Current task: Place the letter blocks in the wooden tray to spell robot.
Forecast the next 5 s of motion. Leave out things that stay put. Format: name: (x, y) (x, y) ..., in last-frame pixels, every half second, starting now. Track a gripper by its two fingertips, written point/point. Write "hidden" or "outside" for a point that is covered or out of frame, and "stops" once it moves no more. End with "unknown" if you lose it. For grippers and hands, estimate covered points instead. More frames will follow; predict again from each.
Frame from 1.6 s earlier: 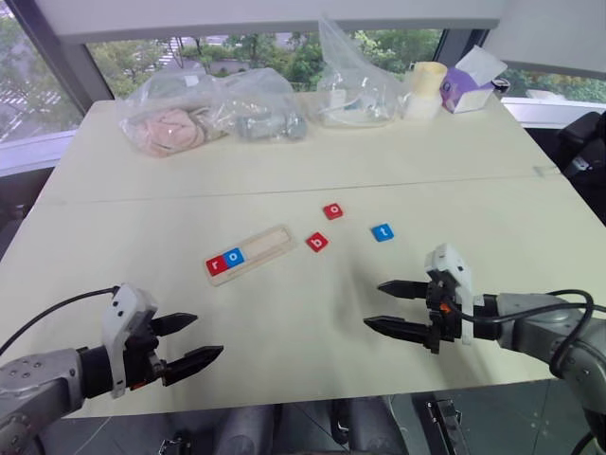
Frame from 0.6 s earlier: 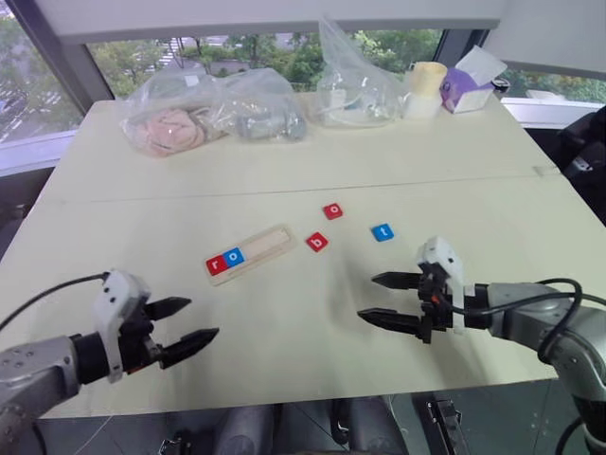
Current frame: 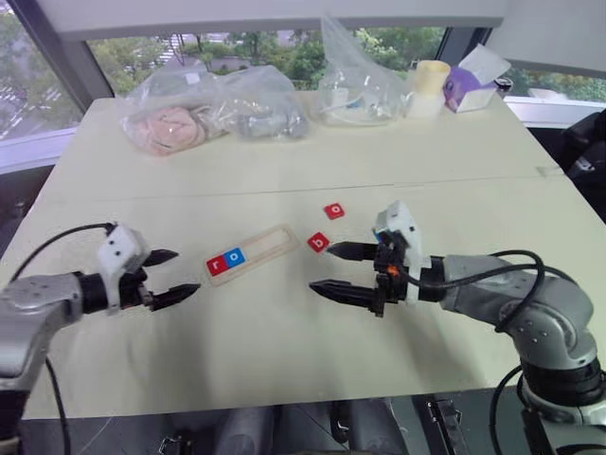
wooden tray: (250, 255) (250, 255) (250, 256) (253, 255) (261, 260) (297, 269) (296, 269) (283, 270) stops
red letter r block: (217, 265) (217, 265) (218, 265) (223, 267) (232, 271) (262, 267) (262, 266) (250, 268) stops
blue letter o block: (234, 257) (234, 257) (235, 257) (240, 258) (250, 264) (280, 266) (280, 266) (268, 267) stops
red letter b block: (318, 243) (318, 243) (318, 243) (318, 243) (324, 243) (329, 243) (323, 242) (312, 242) (319, 242) (357, 241) (373, 262)
left gripper: (179, 254)/(202, 285) (196, 254)/(217, 285) (214, 253)/(232, 284) (218, 256)/(233, 283) (229, 258)/(240, 289) (263, 254)/(262, 288) (263, 247)/(263, 285) (222, 238)/(232, 276) (195, 231)/(215, 268) (218, 232)/(235, 272) (233, 234)/(246, 275)
right gripper: (326, 249)/(309, 285) (331, 249)/(312, 283) (337, 248)/(316, 282) (336, 248)/(315, 281) (353, 258)/(332, 291) (372, 260)/(351, 290) (365, 252)/(342, 279) (333, 222)/(306, 245) (323, 218)/(303, 248) (358, 222)/(343, 244) (387, 234)/(365, 252)

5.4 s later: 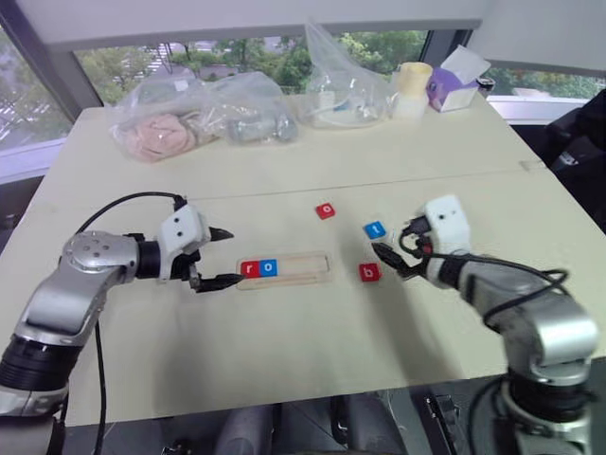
red letter b block: (369, 272) (367, 271) (367, 271) (346, 268) (288, 264) (283, 263) stops
red letter o block: (325, 210) (323, 210) (323, 210) (319, 209) (324, 209) (321, 209) (321, 209) hidden (318, 209) (329, 214) (355, 225)
left gripper: (235, 236)/(246, 276) (251, 246)/(255, 297) (255, 250)/(259, 304) (213, 270)/(223, 315) (192, 268)/(207, 310) (204, 272)/(219, 313) (207, 267)/(223, 307) (209, 256)/(226, 294) (216, 211)/(240, 248) (227, 200)/(252, 236) (248, 218)/(267, 259)
right gripper: (405, 224)/(371, 244) (383, 253)/(375, 293) (371, 260)/(369, 289) (352, 259)/(350, 278) (294, 254)/(294, 274) (289, 251)/(288, 272) (286, 243)/(284, 268) (290, 202)/(282, 240) (323, 195)/(302, 224) (338, 196)/(315, 218) (359, 213)/(342, 227)

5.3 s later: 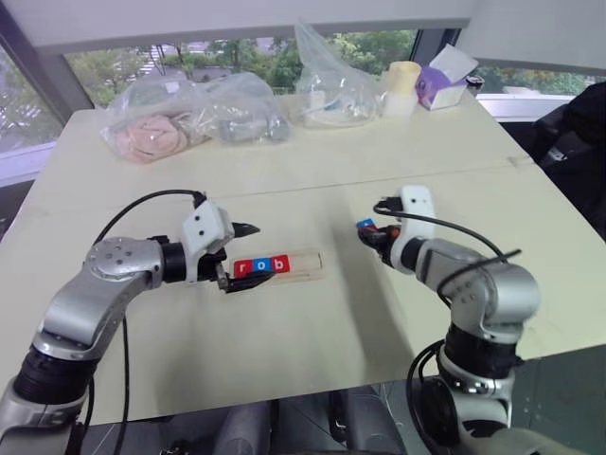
red letter o block: (370, 231) (370, 253) (364, 266) (367, 269) (365, 270) (315, 246) (298, 264) (291, 262) (287, 263) stops
left gripper: (260, 229)/(276, 273) (266, 241)/(278, 287) (267, 256)/(273, 305) (272, 272)/(274, 324) (269, 273)/(273, 322) (243, 262)/(253, 305) (235, 257)/(247, 299) (236, 257)/(250, 298) (237, 256)/(251, 297) (237, 250)/(251, 291) (258, 231)/(275, 272)
right gripper: (372, 224)/(358, 232) (384, 242)/(367, 260) (390, 251)/(372, 282) (372, 244)/(364, 282) (369, 263)/(365, 282) (320, 237)/(318, 257) (302, 252)/(304, 272) (293, 251)/(296, 271) (285, 247)/(290, 276) (289, 209)/(286, 246) (342, 199)/(323, 228)

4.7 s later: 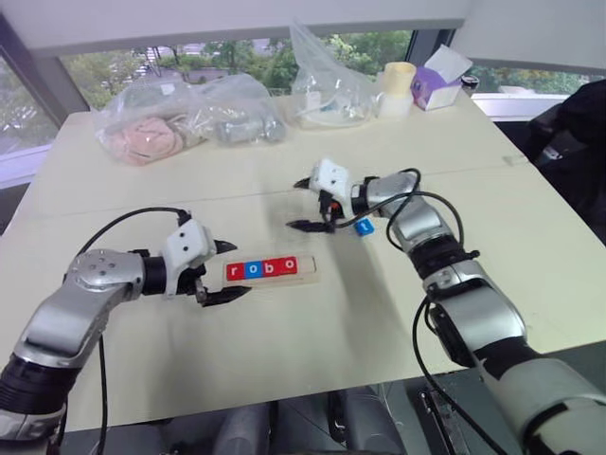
blue letter t block: (364, 227) (357, 226) (358, 227) (369, 226) (377, 244) (369, 269) (367, 272) (366, 273) (352, 260) (317, 253) (305, 265)
left gripper: (238, 247)/(252, 288) (272, 221)/(291, 262) (265, 218)/(286, 255) (265, 226)/(283, 264) (275, 239)/(289, 281) (285, 257)/(293, 302) (276, 271)/(279, 319) (279, 279)/(283, 329) (256, 268)/(264, 313) (230, 251)/(242, 293) (233, 250)/(247, 290)
right gripper: (294, 186)/(285, 224) (375, 209)/(348, 230) (365, 212)/(347, 230) (367, 215)/(355, 229) (376, 233)/(364, 243) (375, 258)/(361, 273) (384, 260)/(372, 294) (376, 255)/(371, 290) (357, 249)/(355, 271) (320, 243)/(321, 264) (307, 253)/(310, 275)

